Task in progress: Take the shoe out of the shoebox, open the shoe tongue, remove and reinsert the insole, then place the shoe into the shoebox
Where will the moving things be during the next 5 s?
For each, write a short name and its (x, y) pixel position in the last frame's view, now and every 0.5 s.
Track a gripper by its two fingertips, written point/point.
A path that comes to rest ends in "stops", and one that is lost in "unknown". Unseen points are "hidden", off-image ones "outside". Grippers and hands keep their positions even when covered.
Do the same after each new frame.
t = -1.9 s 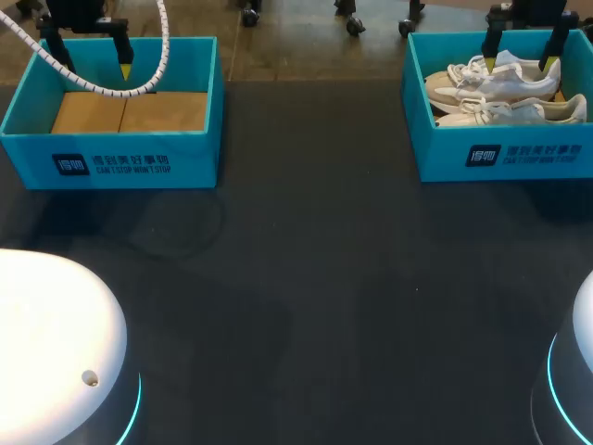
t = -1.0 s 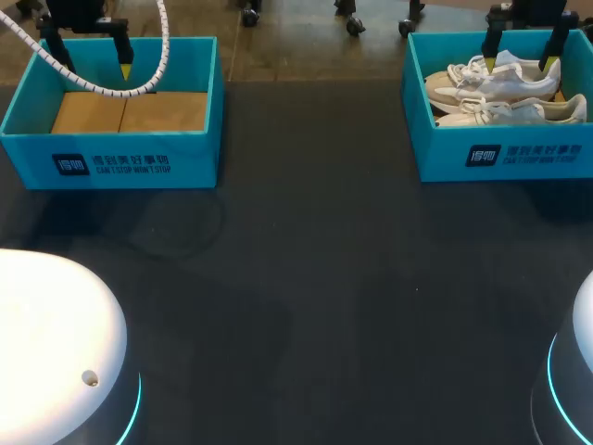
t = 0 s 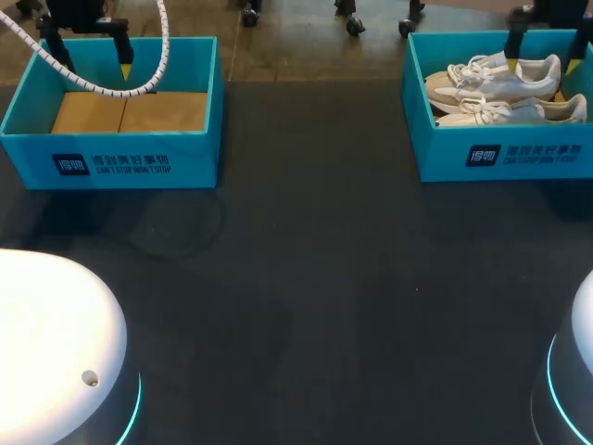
robot's right gripper: (513, 73)/(561, 73) (522, 82)/(569, 84) (522, 83)/(569, 84) (541, 97)/(589, 98) (546, 110)/(590, 110) (552, 111)/outside (559, 114)/(588, 114) (562, 117)/(584, 117) (566, 119)/(587, 119) (560, 125)/(591, 123) (561, 130)/(591, 129)

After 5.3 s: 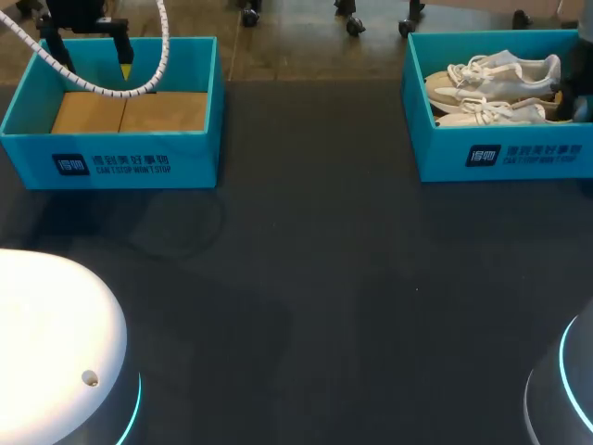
white sneaker: (511, 121) (522, 115) (532, 105) (537, 96) (540, 84) (543, 70) (536, 50) (518, 70) (501, 90) (484, 109) (443, 144)
robot's right gripper: (564, 132)/(588, 131) (579, 127)/(586, 127) outside outside outside outside outside outside (568, 91)/(574, 92) (570, 101)/(576, 101) (537, 129)/(543, 130)

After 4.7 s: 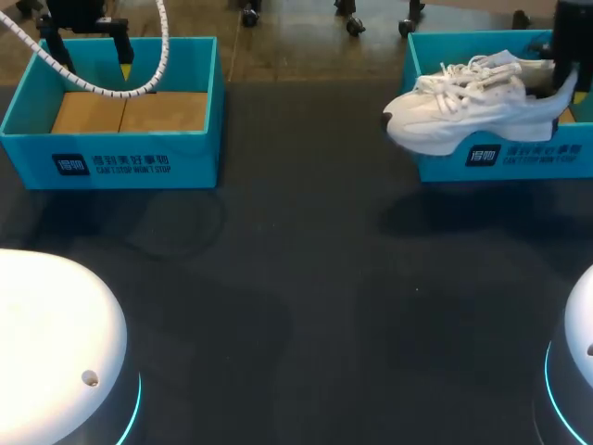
white sneaker: (479, 112) (420, 165) (385, 187) (356, 221) (328, 256) (310, 288) (296, 304) (283, 312) (284, 320) (287, 323) (290, 324)
robot's right gripper: (566, 103)/(572, 103) (514, 151)/(520, 152) (478, 180)/(484, 181) (473, 180)/(479, 181) (421, 239)/(427, 240) (405, 271)/(411, 272) (389, 284)/(395, 285) (374, 285)/(380, 286) (373, 291)/(379, 290) (376, 290)/(382, 290) (379, 289)/(384, 289)

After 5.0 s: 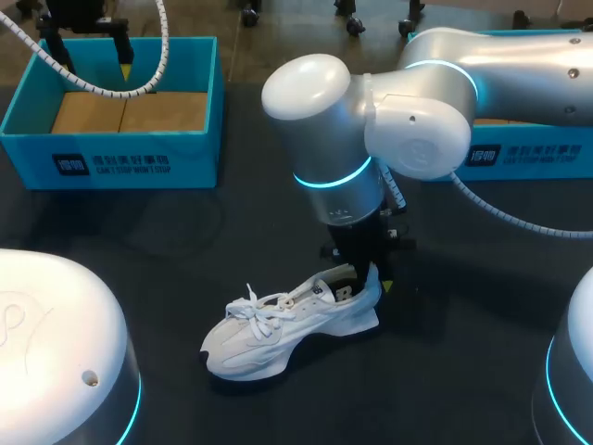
white sneaker: (290, 324) (294, 327) (297, 333) stops
robot's right gripper: (379, 289)/(384, 289) (381, 293)/(386, 293) (384, 298)/(390, 298) (386, 302)/(391, 301) (374, 303)/(392, 302) (356, 293)/(409, 293) (377, 264)/(432, 274) (405, 260)/(461, 269) (405, 256)/(453, 253) (435, 255)/(476, 247) (456, 265)/(474, 253)

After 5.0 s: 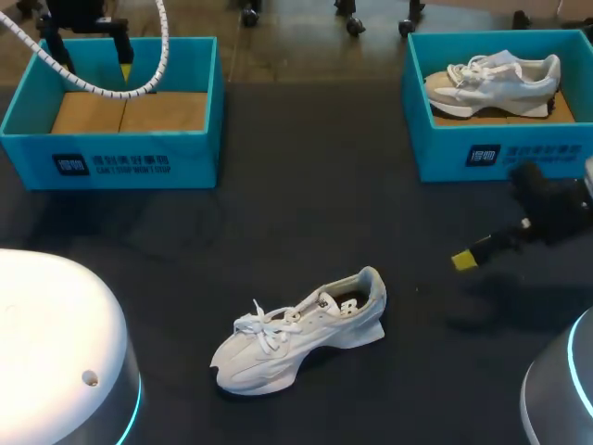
robot's right gripper: (456, 265)/(474, 253) (459, 281)/(464, 253) (455, 288)/(461, 254) (454, 301)/(454, 260) (455, 308)/(448, 265) (423, 308)/(413, 267) (398, 316)/(385, 276) (382, 324)/(369, 284) (374, 329)/(358, 288) (367, 333)/(349, 293) (359, 335)/(341, 295)

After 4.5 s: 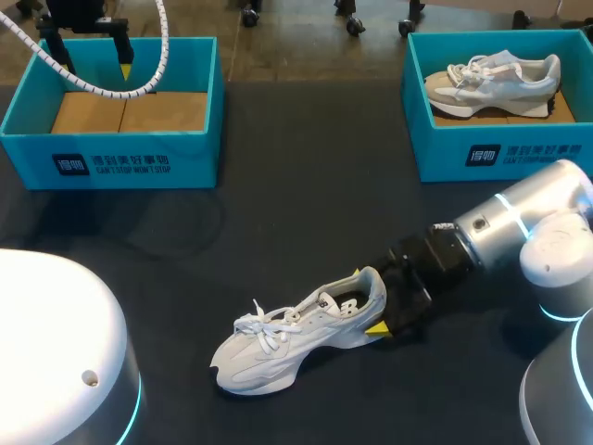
white sneaker: (298, 334) (299, 328) (300, 323) (301, 318) (304, 313) stops
robot's left gripper: (76, 77)/(124, 76) (76, 77)/(124, 76) (76, 77)/(124, 76) (76, 77)/(124, 76) (76, 77)/(124, 76) (76, 77)/(124, 76) (107, 103)/(159, 100) (123, 126)/(178, 122) (160, 177)/(216, 178) (195, 209)/(253, 213) (230, 240)/(288, 247)

